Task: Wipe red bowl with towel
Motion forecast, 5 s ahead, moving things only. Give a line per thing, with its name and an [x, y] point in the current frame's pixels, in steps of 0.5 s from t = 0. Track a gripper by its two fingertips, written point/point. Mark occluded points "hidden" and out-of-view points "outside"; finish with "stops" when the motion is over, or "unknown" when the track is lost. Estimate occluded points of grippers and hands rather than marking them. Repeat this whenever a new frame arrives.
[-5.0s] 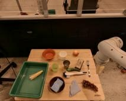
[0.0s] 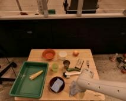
robot's right gripper: [80, 96]/[75, 81] [80, 95]/[75, 81] [80, 95]/[75, 81] [79, 92]/[75, 84] [77, 87]/[76, 84] [75, 88]/[73, 83] [78, 93]/[72, 80] [79, 95]/[71, 80] [79, 95]/[71, 81] [79, 95]/[72, 80] [79, 94]/[73, 80]

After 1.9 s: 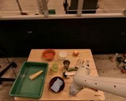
gray towel: [74, 88] [74, 88] [74, 88] [74, 88] [74, 88] [74, 88] [74, 88] [74, 88] [73, 88] [71, 87] [69, 86]
robot's right gripper: [77, 88]/[75, 84] [74, 87]/[73, 84] [78, 92]/[72, 80] [79, 95]/[71, 80] [79, 95]/[71, 81] [79, 95]/[72, 80] [79, 94]/[73, 80] [78, 91]/[74, 83] [76, 87]/[75, 86] stops

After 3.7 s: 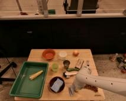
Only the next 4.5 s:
gray towel: [74, 88] [72, 88] [70, 87] [68, 86] [66, 85] [65, 85] [63, 84] [61, 83] [59, 82] [58, 82]
robot's right gripper: [77, 90]/[74, 84] [76, 87]/[76, 87] [76, 87]/[76, 86] [76, 86]/[76, 86] [76, 86]/[76, 85] [71, 84]/[70, 83] [67, 81]/[67, 81] [65, 79]/[64, 79] [62, 77]/[61, 76] [59, 74]/[58, 74]

